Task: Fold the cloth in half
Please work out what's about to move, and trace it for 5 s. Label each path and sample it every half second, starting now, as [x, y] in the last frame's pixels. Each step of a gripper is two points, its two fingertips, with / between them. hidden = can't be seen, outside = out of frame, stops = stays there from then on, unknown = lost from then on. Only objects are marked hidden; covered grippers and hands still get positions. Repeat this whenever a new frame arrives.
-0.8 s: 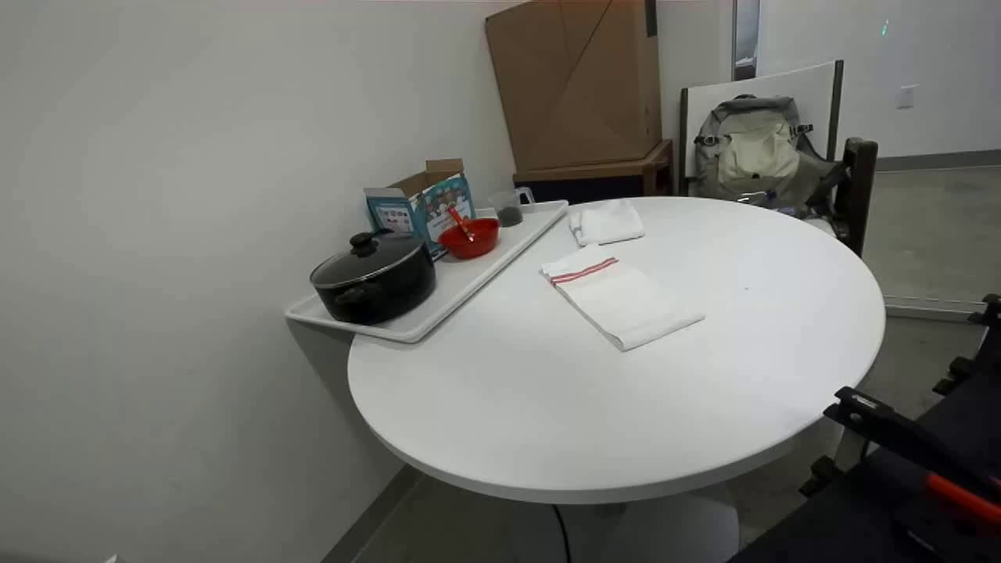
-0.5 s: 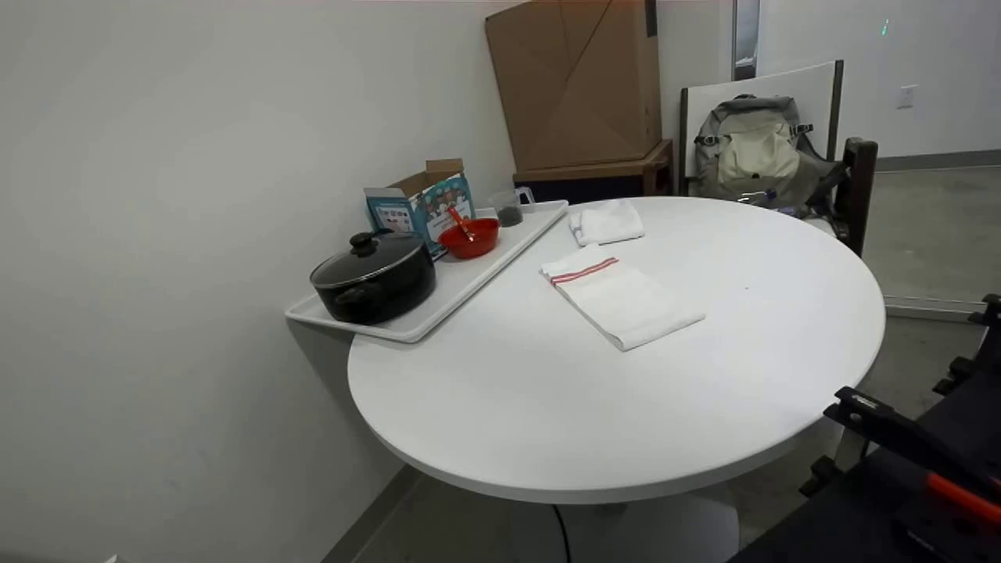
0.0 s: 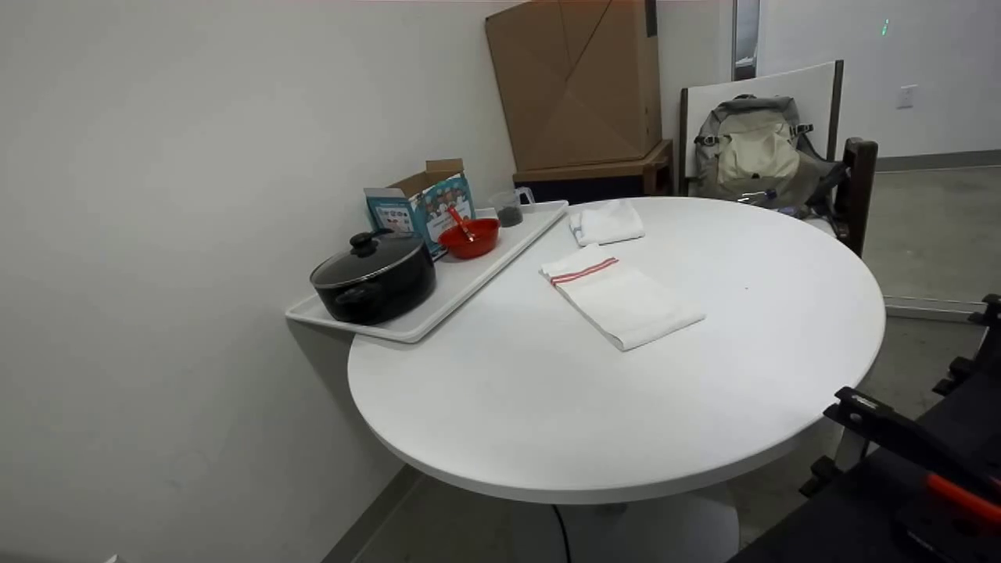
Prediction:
white cloth with red stripes: [619, 297] [619, 297] [619, 297] [619, 297] [619, 297] [619, 297] [619, 297] [618, 300] [616, 305] [608, 332] [600, 353]
gripper: outside [624, 74]/[537, 75] [724, 183]/[648, 171] [719, 216]/[658, 187] [681, 244]/[640, 205] [678, 287]/[643, 250] [689, 321]/[654, 284] [684, 347]/[652, 313] [657, 341]/[645, 328] [634, 362]/[631, 359] [648, 395]/[643, 392]

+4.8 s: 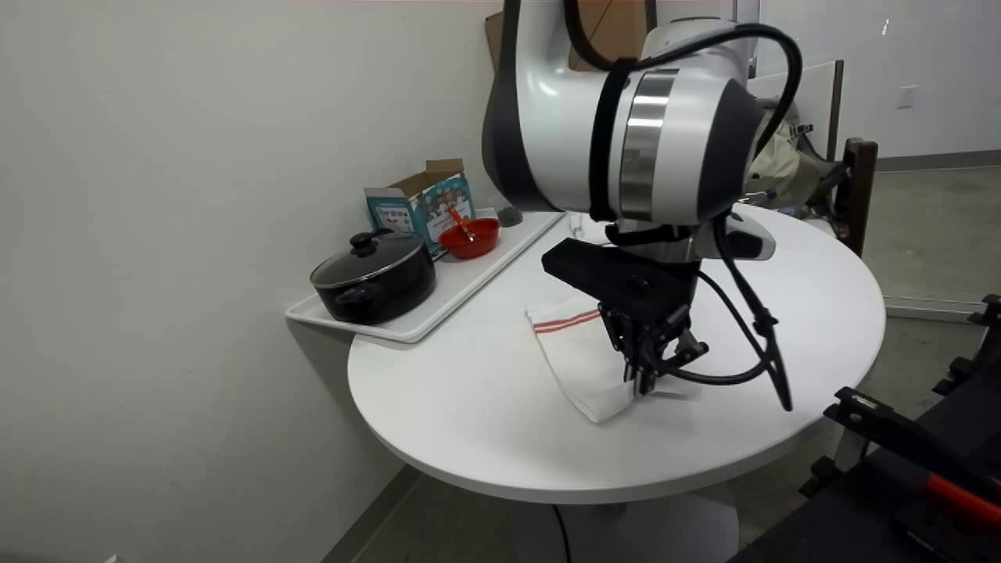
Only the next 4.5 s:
white cloth with red stripes: [602, 357] [597, 347] [592, 338] [573, 318] [575, 324] [579, 333] [574, 335] stops
gripper: [640, 392]/[635, 389] [647, 365]/[641, 362] [614, 302]/[609, 300] [565, 264]/[561, 262] [571, 273]/[567, 271] [577, 286]/[573, 284] [558, 293]/[547, 290] [559, 302]/[518, 294] [572, 299]/[503, 298] [703, 179]/[617, 211]

